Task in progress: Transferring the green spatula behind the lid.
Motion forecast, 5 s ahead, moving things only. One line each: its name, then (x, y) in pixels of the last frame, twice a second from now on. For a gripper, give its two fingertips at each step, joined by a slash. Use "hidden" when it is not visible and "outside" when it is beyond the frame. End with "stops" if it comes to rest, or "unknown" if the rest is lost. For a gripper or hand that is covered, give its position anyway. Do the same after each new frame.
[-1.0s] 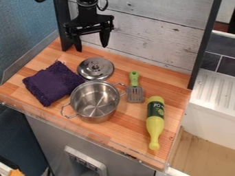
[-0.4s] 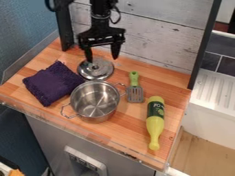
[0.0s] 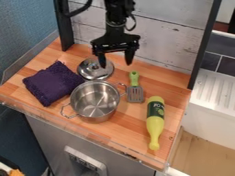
green-handled spatula: (135, 89) (135, 89) (135, 89) (138, 89) (130, 68) (106, 50) (87, 40) (75, 44) (63, 49) (62, 53) (61, 58)
black robot gripper: (104, 68)/(129, 65) (115, 77)/(137, 75) (126, 87)/(146, 86) (129, 86)/(143, 85) (122, 68)/(135, 66) (95, 51)/(106, 47) (74, 43)/(83, 38) (62, 49)/(70, 43) (50, 54)/(56, 49) (48, 60)/(55, 53) (46, 66)/(54, 58)

